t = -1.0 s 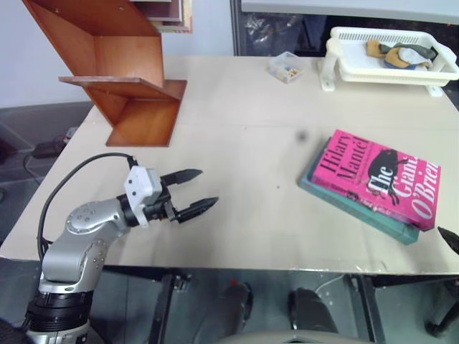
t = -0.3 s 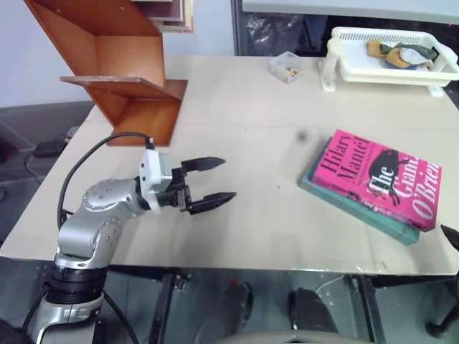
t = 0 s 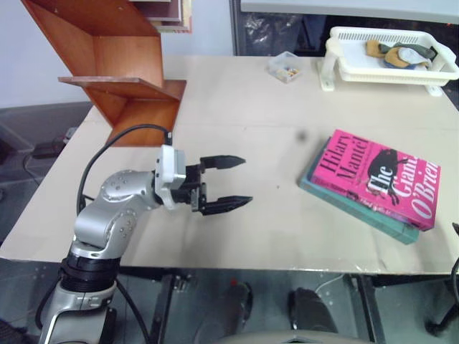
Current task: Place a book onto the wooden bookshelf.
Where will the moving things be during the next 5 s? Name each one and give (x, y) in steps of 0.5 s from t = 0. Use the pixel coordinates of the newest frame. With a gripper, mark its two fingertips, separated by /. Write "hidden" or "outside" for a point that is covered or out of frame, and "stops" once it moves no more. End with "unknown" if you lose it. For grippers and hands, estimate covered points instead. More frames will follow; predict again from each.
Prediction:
pink paperback book: (377, 178) (377, 178) (372, 176) (350, 164) (337, 156) (335, 155) (333, 155) (334, 156) (333, 153) (325, 135) (318, 117)
left gripper: (246, 161)/(253, 199) (255, 164)/(258, 204) (258, 168)/(259, 211) (252, 163)/(259, 199) (247, 161)/(263, 184) (285, 164)/(295, 170) (313, 166)/(321, 154) (306, 163)/(310, 151) (306, 162)/(311, 152) (297, 148)/(301, 138) (288, 133)/(291, 123)
right gripper: (453, 223)/(458, 216) (444, 216)/(448, 214) (421, 214)/(425, 208) (378, 206)/(383, 201) (349, 217)/(359, 208) (338, 207)/(366, 190) (328, 197)/(371, 176) (333, 196)/(377, 177) (336, 193)/(380, 173) (333, 191)/(376, 172) (330, 189)/(372, 170)

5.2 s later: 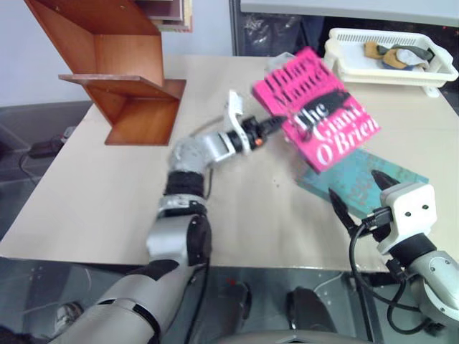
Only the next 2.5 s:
pink paperback book: (315, 110) (270, 57) (158, 40) (118, 57) (108, 69) (103, 72)
left gripper: (285, 128)/(288, 118) (232, 69)/(231, 56) (141, 46)/(138, 33) (129, 61)/(127, 48) (131, 80)/(138, 77) (127, 96)/(150, 112)
right gripper: (328, 188)/(371, 170) (311, 175)/(349, 150) (299, 148)/(331, 113) (280, 133)/(310, 91) (279, 138)/(307, 100) (291, 156)/(319, 127)

